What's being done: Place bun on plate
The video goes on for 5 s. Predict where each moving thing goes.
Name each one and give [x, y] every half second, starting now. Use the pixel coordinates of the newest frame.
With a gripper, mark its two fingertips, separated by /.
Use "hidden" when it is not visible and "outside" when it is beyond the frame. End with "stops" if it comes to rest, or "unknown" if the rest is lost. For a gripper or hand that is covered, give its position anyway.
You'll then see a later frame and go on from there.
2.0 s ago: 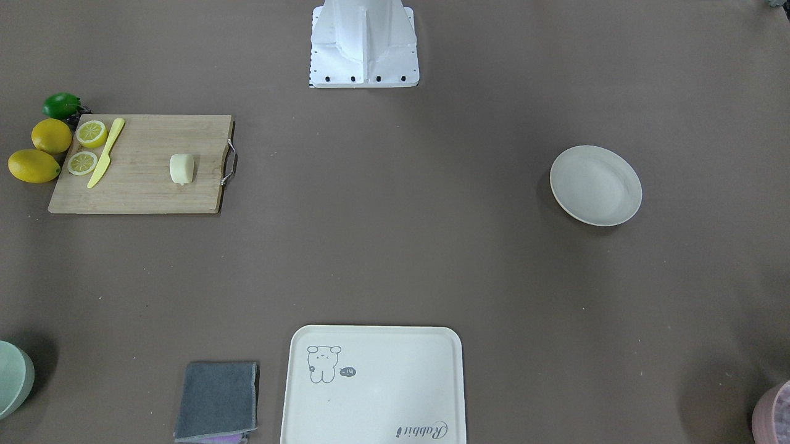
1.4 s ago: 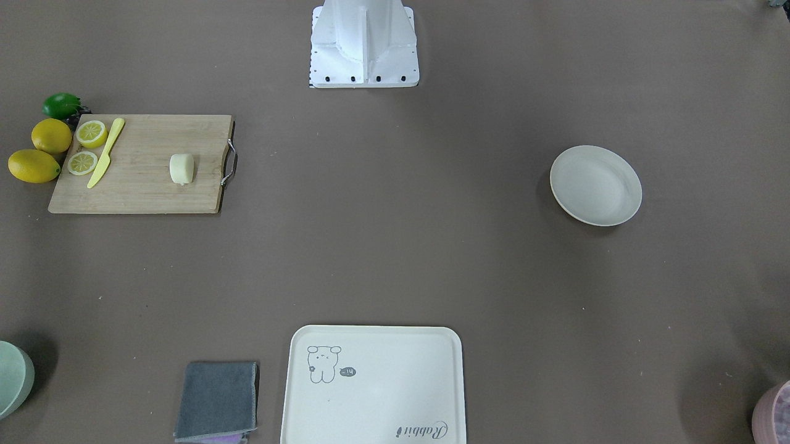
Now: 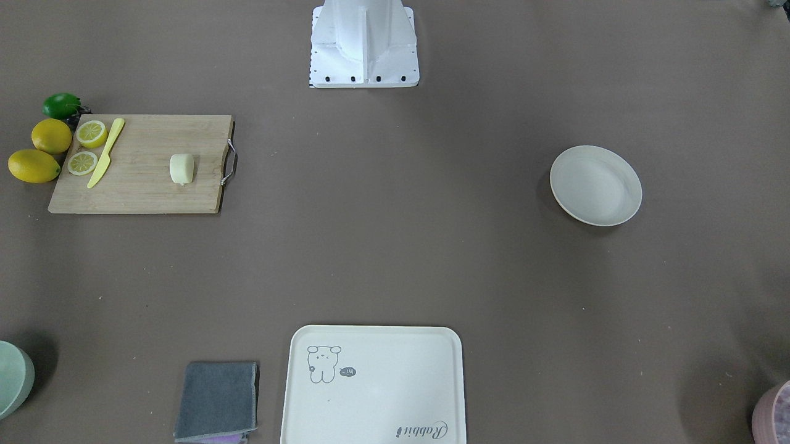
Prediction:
round white plate: [596, 185] [596, 185] [596, 185] [596, 185] [596, 185] [596, 185] [596, 185] [580, 189] [559, 193] [529, 198] [468, 199]
robot's left gripper: outside outside [764, 254]/[713, 240] [684, 237]/[643, 217] [667, 229]/[632, 207] [646, 224]/[616, 202] [639, 225]/[616, 208] [624, 216]/[622, 214] [618, 215]/[617, 214] [582, 219]/[580, 218] [511, 223]/[510, 221]

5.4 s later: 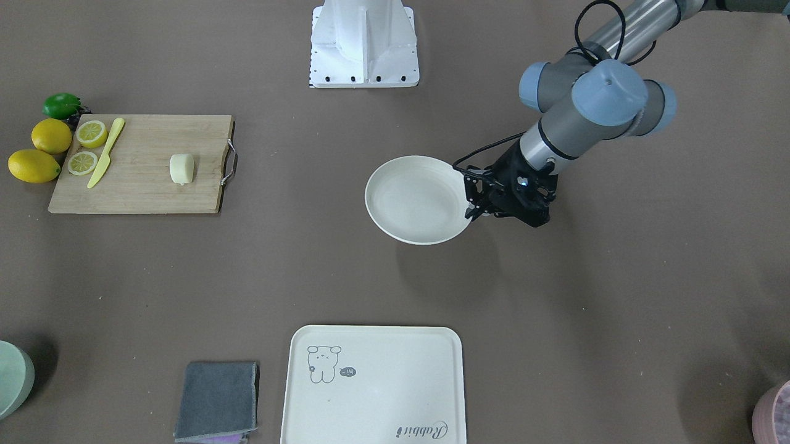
round white plate: [420, 200] [387, 190] [381, 192] [378, 196] stops
small white bun: [181, 169] [181, 169] [181, 169] [181, 169] [181, 169] [181, 169] [181, 169] [181, 169] [182, 169] [186, 170] [202, 173]
robot's left gripper: [471, 217]/[469, 216] [432, 204]/[430, 203] [421, 200]/[411, 195] [462, 215]/[422, 194] [515, 228]/[471, 206] [574, 247]/[527, 226] [648, 250]/[600, 228] [664, 252]/[616, 232] [680, 250]/[632, 230] stops
robot's right gripper: outside outside outside outside [63, 219]/[11, 228] [126, 209]/[78, 214] [174, 196]/[129, 199] [193, 174]/[150, 177] [198, 164]/[164, 167] [203, 166]/[178, 168] [183, 177]/[178, 177]

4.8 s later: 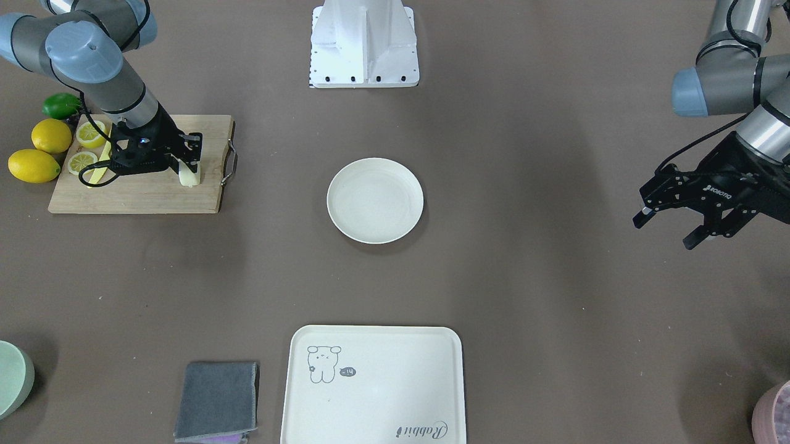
small white bun: [189, 171] [225, 176] [261, 181] [296, 186] [330, 189] [365, 189] [377, 206] [386, 225] [382, 226] stops
robot's left gripper: [684, 245]/[637, 225] [677, 245]/[631, 225] [662, 246]/[616, 226] [650, 251]/[605, 229] [642, 256]/[596, 234] [641, 257]/[594, 234] [642, 259]/[596, 237] [645, 261]/[599, 240] [653, 262]/[606, 242] [713, 272]/[661, 256] outside/[766, 271]
robot's right gripper: [190, 173]/[183, 174] [186, 182]/[181, 183] [241, 184]/[237, 185] [302, 184]/[299, 186] [342, 193]/[338, 195] [370, 187]/[366, 188] [376, 185]/[367, 189] [388, 175]/[350, 191] [369, 190]/[326, 206] [287, 232]/[239, 246] [139, 268]/[81, 280]

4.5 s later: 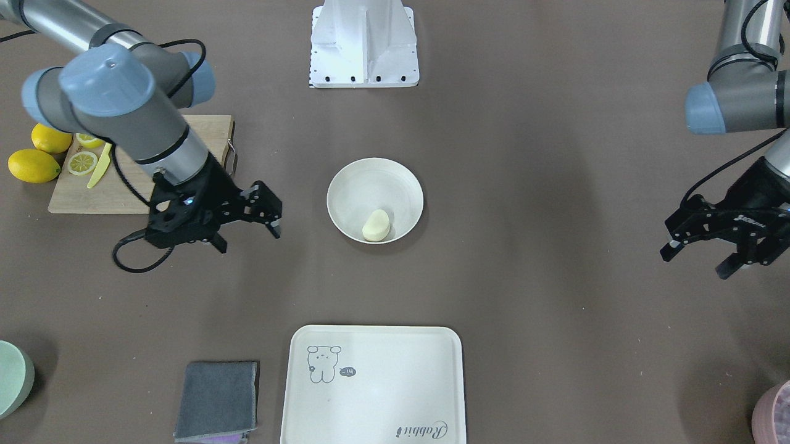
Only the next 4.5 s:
robot's left gripper: [720, 274]/[668, 258] outside/[773, 271] outside outside outside outside outside outside outside outside
robot's right gripper: [278, 236]/[229, 249] [126, 271]/[67, 282] [13, 290]/outside outside outside outside outside outside outside outside

